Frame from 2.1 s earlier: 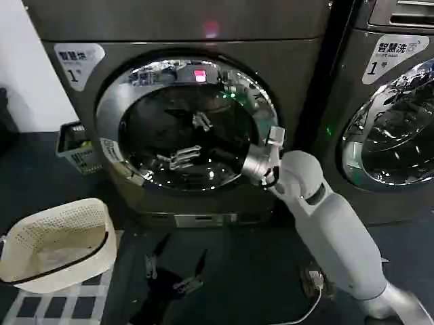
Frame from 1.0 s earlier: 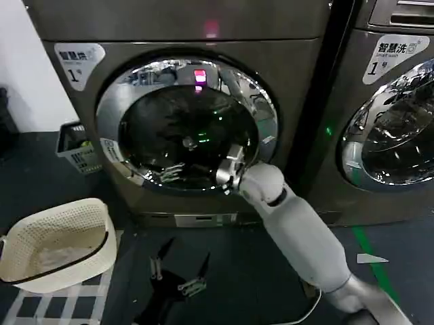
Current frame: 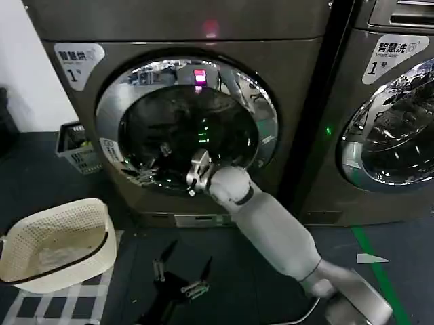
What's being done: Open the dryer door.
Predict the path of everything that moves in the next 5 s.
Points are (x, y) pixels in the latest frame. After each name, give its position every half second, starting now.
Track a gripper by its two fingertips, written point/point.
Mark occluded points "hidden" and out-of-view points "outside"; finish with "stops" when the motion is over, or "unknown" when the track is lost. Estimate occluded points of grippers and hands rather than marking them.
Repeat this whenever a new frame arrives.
round chrome-rimmed glass dryer door: (187, 125) (187, 125) (187, 125) (188, 125) (189, 124) (190, 123) (188, 124) (186, 127) (176, 131) (169, 135) (164, 140)
left gripper: (177, 240)/(212, 256) (178, 240)/(213, 256) (178, 240)/(213, 256) (179, 240)/(214, 256) (179, 240)/(214, 256) (180, 239)/(214, 255) (180, 240)/(215, 255) (179, 240)/(214, 255) (173, 239)/(208, 255) (156, 238)/(189, 255) (131, 238)/(164, 256)
right gripper: (119, 173)/(144, 141) (112, 175)/(135, 144) (108, 175)/(130, 143) (106, 173)/(127, 142) (106, 172)/(126, 141) (107, 172)/(127, 141) (105, 175)/(124, 143) (99, 185)/(119, 149) (86, 198)/(108, 158) (78, 209)/(101, 166) (73, 219)/(98, 174)

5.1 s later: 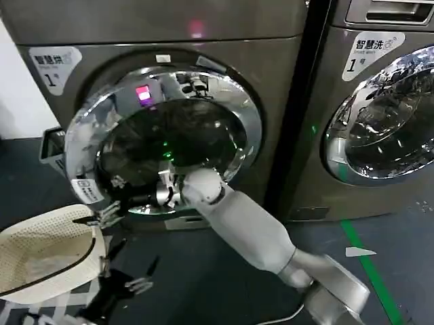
round chrome-rimmed glass dryer door: (163, 141) (160, 148) (160, 155) (162, 159) (165, 161) (167, 167) (176, 174) (187, 179) (188, 180) (198, 190) (214, 203)
left gripper: (126, 238)/(159, 256) (78, 240)/(113, 250) (41, 223)/(80, 229) (38, 213)/(79, 219) (44, 204)/(83, 213) (48, 201)/(87, 213) (57, 195)/(95, 207) (72, 187)/(109, 200) (100, 183)/(125, 207) (130, 183)/(152, 216) (156, 187)/(182, 217)
right gripper: (72, 221)/(97, 176) (75, 235)/(96, 186) (84, 252)/(99, 198) (90, 261)/(104, 204) (96, 267)/(108, 209) (104, 280)/(113, 217) (126, 296)/(131, 228) (152, 298)/(148, 233) (185, 278)/(176, 223) (222, 251)/(217, 203) (270, 224)/(273, 182)

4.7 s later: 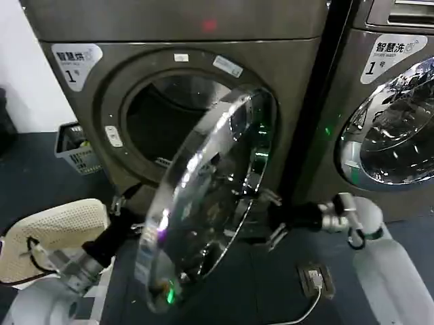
round chrome-rimmed glass dryer door: (205, 196) (221, 208) (225, 211) (248, 212) (280, 207) (313, 201) (346, 194) (357, 170) (359, 156) (359, 155) (359, 160)
left gripper: (142, 183)/(166, 219) (164, 189)/(192, 216) (185, 194)/(208, 232) (206, 197)/(231, 236) (235, 194)/(261, 233) (266, 190)/(290, 229) (297, 186)/(320, 224) (328, 173)/(352, 208) (349, 164)/(372, 196) (351, 156)/(376, 188) (331, 141)/(359, 176)
right gripper: (237, 240)/(234, 194) (292, 213)/(299, 173) (365, 191)/(378, 158) outside outside outside outside outside outside outside outside

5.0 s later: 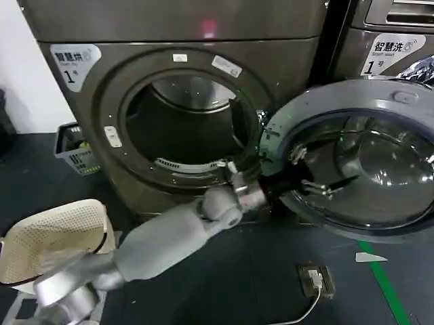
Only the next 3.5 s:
left gripper: (331, 141)/(359, 176) (252, 144)/(275, 177) (176, 162)/(191, 191) (109, 178)/(118, 207) (63, 191)/(67, 221) (28, 201)/(29, 233) (18, 203)/(15, 235) (10, 204)/(3, 238)

